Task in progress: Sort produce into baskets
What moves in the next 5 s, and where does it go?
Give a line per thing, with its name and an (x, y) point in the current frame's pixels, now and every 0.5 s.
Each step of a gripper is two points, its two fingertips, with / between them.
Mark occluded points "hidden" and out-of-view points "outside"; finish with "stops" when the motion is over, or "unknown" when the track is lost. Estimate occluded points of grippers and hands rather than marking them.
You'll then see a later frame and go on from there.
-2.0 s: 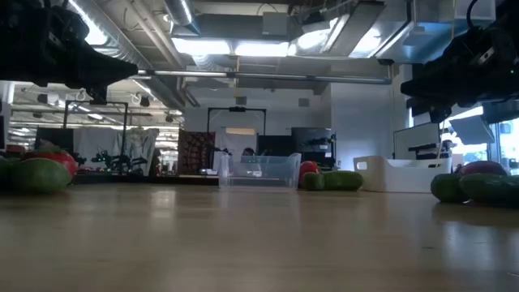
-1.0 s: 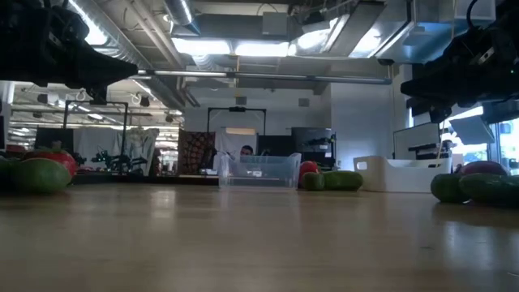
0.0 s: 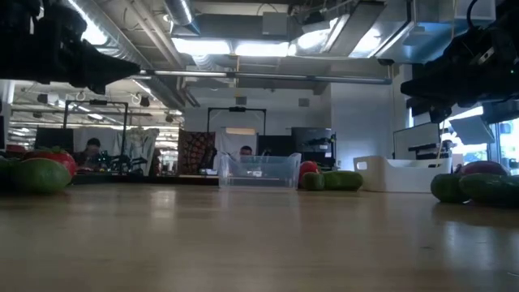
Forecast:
robot's left gripper: (139, 68)/(139, 68) (137, 40)/(137, 40) (151, 34)/(151, 34) (175, 31)/(175, 31) (182, 40)/(182, 39) (175, 62)/(173, 50) (156, 73)/(149, 52) (105, 100)/(103, 83) (5, 121)/(24, 113) outside outside/(29, 159)
robot's right gripper: (403, 92)/(402, 93) (395, 84)/(395, 85) (394, 84)/(394, 85) (394, 86)/(394, 87) (394, 83)/(394, 83) (395, 78)/(395, 79) (395, 78)/(395, 79) (396, 78)/(395, 79) (396, 78)/(395, 79) (396, 84)/(395, 84) (395, 84)/(395, 85)

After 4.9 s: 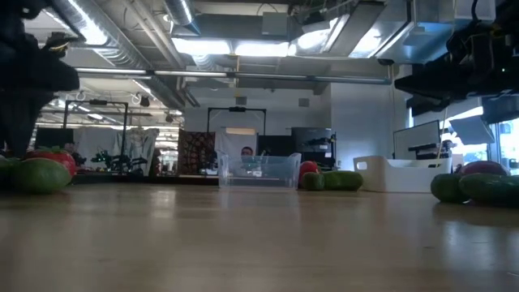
green mango: (41, 176) (41, 176) (43, 176) (53, 172) (135, 118) (208, 91) (232, 111) (242, 130) (241, 160) (237, 175) (235, 176)
robot's left gripper: outside/(21, 155) (35, 156)/(62, 157) (38, 182)/(59, 185) (53, 177)/(66, 179) (140, 129)/(149, 122) (216, 92)/(225, 86) (232, 115)/(240, 112) (246, 133)/(254, 132) (237, 140)/(249, 138) (236, 110)/(245, 105) (204, 85)/(211, 75)

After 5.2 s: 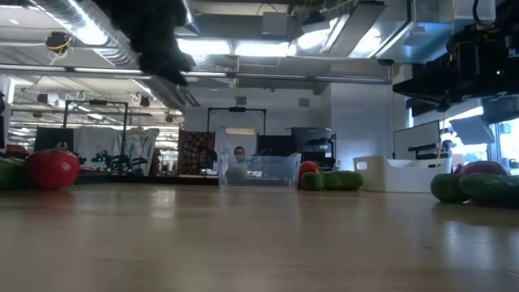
red tomato: (52, 170) (52, 170) (52, 170) (52, 170) (52, 170) (54, 169) (62, 169) (87, 159) (136, 131) (206, 89) (242, 55)
robot's left gripper: (185, 83)/(188, 71) (129, 100)/(132, 92) (120, 107)/(127, 106) (109, 128)/(118, 132) (78, 141)/(84, 148) (67, 142)/(70, 151) (44, 169)/(44, 178) (54, 171)/(53, 177) (121, 145)/(124, 145) (212, 108)/(219, 99) (248, 77)/(252, 62)
robot's right gripper: (394, 88)/(394, 89) (394, 88)/(394, 89) (394, 88)/(394, 89) (394, 88)/(394, 89) (394, 88)/(394, 89) (394, 88)/(394, 89) (394, 88)/(394, 89) (394, 88)/(394, 89) (394, 87)/(394, 88) (394, 86)/(394, 86) (394, 73)/(392, 78)

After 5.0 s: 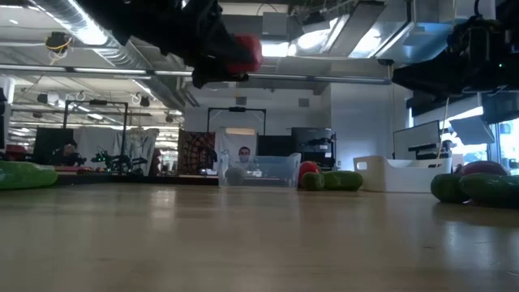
red tomato: (242, 55) (254, 57) (261, 49) (261, 49) (262, 51) (262, 53) (262, 52) (261, 49) (262, 45) (268, 43) (282, 44)
robot's left gripper: (248, 77)/(252, 62) (261, 78)/(265, 64) (268, 70)/(271, 59) (268, 70)/(271, 59) (268, 71)/(271, 60) (268, 70)/(271, 59) (269, 69)/(271, 57) (269, 67)/(272, 55) (270, 61)/(273, 49) (270, 63)/(273, 50) (269, 67)/(273, 53)
robot's right gripper: (394, 73)/(392, 78) (377, 54)/(372, 66) (327, 31)/(322, 52) (280, 12)/(275, 36) (252, 29)/(252, 52) (254, 32)/(252, 57) (253, 27)/(252, 55) (250, 29)/(252, 59) (249, 29)/(252, 60) (249, 36)/(251, 57) (253, 39)/(256, 58)

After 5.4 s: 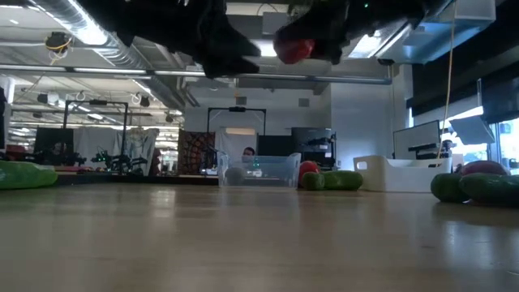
red tomato: (294, 45) (355, 78) (385, 111) (383, 135) (385, 154) (387, 170) hidden hidden hidden hidden hidden
robot's left gripper: (257, 68)/(260, 54) (237, 68)/(240, 54) (233, 74)/(237, 60) stops
robot's right gripper: (282, 40)/(287, 55) (352, 82)/(361, 81) (379, 115)/(391, 112) (371, 141)/(385, 139) (373, 165)/(388, 162) (374, 166)/(393, 160) (369, 136)/(387, 133) (390, 124)/(405, 125) (430, 129)/(444, 129) (444, 130)/(462, 129) (465, 156)/(484, 154)

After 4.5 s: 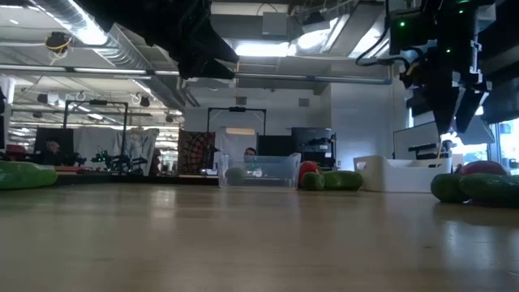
dark red apple: (482, 178) (482, 178) (482, 178) (478, 174) (432, 144) (411, 140) (401, 147) (403, 165) (404, 167) (404, 175) (404, 175)
robot's left gripper: (233, 75)/(237, 61) (233, 75)/(237, 61) (233, 75)/(237, 61) (233, 74)/(238, 60) (233, 74)/(238, 60) (233, 74)/(237, 60) (233, 75)/(237, 61) (233, 75)/(237, 61) (229, 68)/(233, 53) (189, 78)/(190, 63) (147, 112)/(156, 102)
robot's right gripper: (444, 130)/(462, 129) (465, 156)/(484, 154) (476, 179)/(495, 173) (478, 178)/(485, 172) (428, 140)/(436, 135) (398, 135)/(410, 132) (394, 147)/(407, 145) (395, 169)/(408, 166) (387, 156)/(405, 152) (359, 113)/(374, 116) (329, 78)/(333, 90)

